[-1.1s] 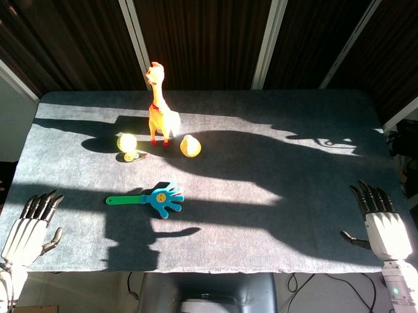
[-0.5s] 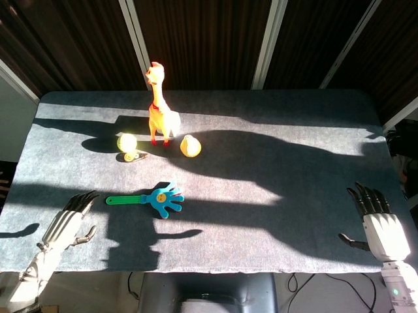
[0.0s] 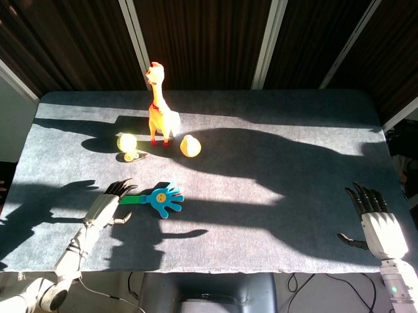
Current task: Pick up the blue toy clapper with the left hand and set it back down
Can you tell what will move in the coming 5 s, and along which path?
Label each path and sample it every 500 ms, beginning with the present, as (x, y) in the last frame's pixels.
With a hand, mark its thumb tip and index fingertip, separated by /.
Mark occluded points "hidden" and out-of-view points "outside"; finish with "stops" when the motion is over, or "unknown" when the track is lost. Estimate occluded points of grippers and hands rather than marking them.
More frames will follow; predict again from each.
blue hand-shaped toy clapper: (150, 200) (150, 200) (150, 199) (148, 195) (136, 181) (104, 165) (129, 185) (120, 183) (89, 162) (99, 176) (139, 203)
left robot hand: (131, 213)/(137, 186) (141, 209)/(147, 190) (144, 205)/(149, 191) (142, 201)/(146, 189) (132, 194)/(133, 182) (107, 195)/(108, 177) (119, 199)/(123, 184) (111, 197)/(115, 182) (88, 194)/(91, 173) (102, 204)/(106, 185) (131, 208)/(137, 196)

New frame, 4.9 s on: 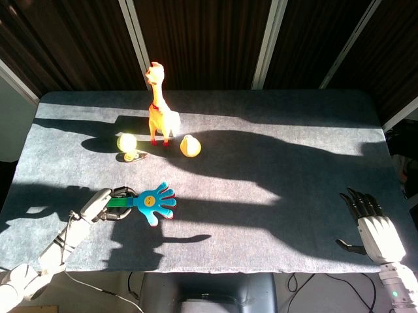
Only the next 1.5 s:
left robot hand: (131, 208)/(137, 196) (134, 207)/(138, 196) (132, 209)/(139, 180) (75, 226)/(74, 194)
right robot hand: (336, 241)/(340, 194) (336, 241)/(340, 194) (336, 241)/(339, 194) (340, 235)/(347, 189)

